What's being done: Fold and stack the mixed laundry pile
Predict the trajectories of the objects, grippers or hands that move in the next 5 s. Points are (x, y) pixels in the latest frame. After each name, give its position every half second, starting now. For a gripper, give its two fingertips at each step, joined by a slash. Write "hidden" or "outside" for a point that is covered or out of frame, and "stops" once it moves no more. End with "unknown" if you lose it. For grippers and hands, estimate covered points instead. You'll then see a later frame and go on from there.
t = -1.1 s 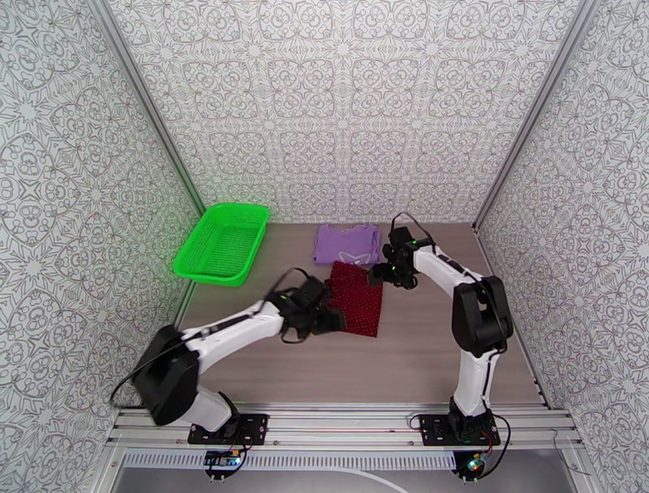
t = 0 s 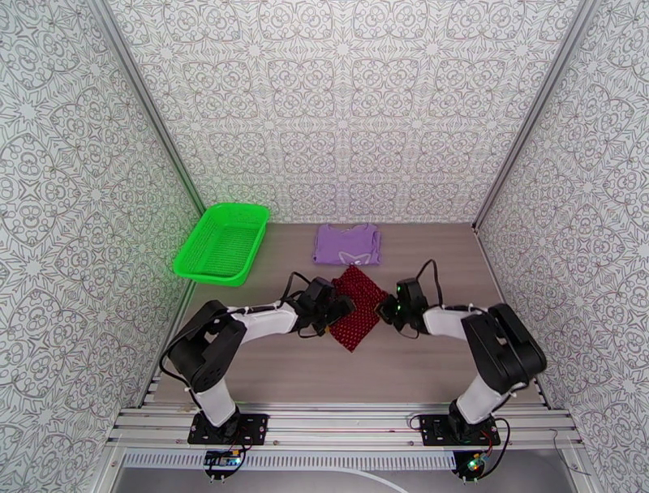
red polka-dot garment: (354, 306) (353, 309) (353, 310) (346, 306) (342, 304) (342, 304) (341, 304) (342, 286) (341, 257) (338, 241) (342, 238)
left gripper: (349, 309)/(330, 331) (338, 313)/(330, 323) (334, 317)/(329, 324) (324, 311)/(320, 314) (320, 307)/(316, 311) (321, 307)/(317, 311) (323, 306)/(319, 309) (325, 287)/(321, 290) (326, 256)/(322, 259) (326, 241)/(322, 244) (328, 231)/(319, 238)
right gripper: (377, 307)/(381, 313) (376, 314)/(380, 319) (373, 315)/(377, 321) (366, 305)/(371, 300) (361, 306)/(372, 284) (354, 303)/(369, 284) (356, 303)/(366, 292) (359, 289)/(363, 286) (360, 261)/(363, 259) (356, 245)/(360, 244) (359, 243)/(363, 242)

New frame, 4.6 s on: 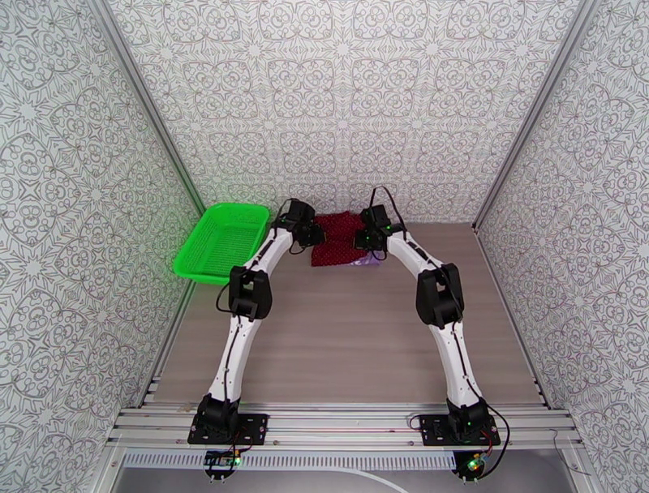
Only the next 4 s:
red polka-dot garment: (338, 238) (344, 238) (350, 238) stops
left gripper: (326, 237)/(322, 240) (329, 230)/(318, 238) (333, 222)/(313, 235) (331, 225)/(309, 241) (308, 203)/(279, 215) (276, 241)/(242, 253) (244, 297)/(204, 308) (251, 278)/(211, 286) (256, 280)/(215, 286)
right gripper: (355, 242)/(359, 241) (360, 243)/(364, 242) (365, 244)/(369, 243) (360, 247)/(376, 240) (373, 233)/(397, 226) (397, 257)/(428, 255) (422, 292)/(460, 295) (424, 278)/(463, 281) (423, 279)/(462, 282)

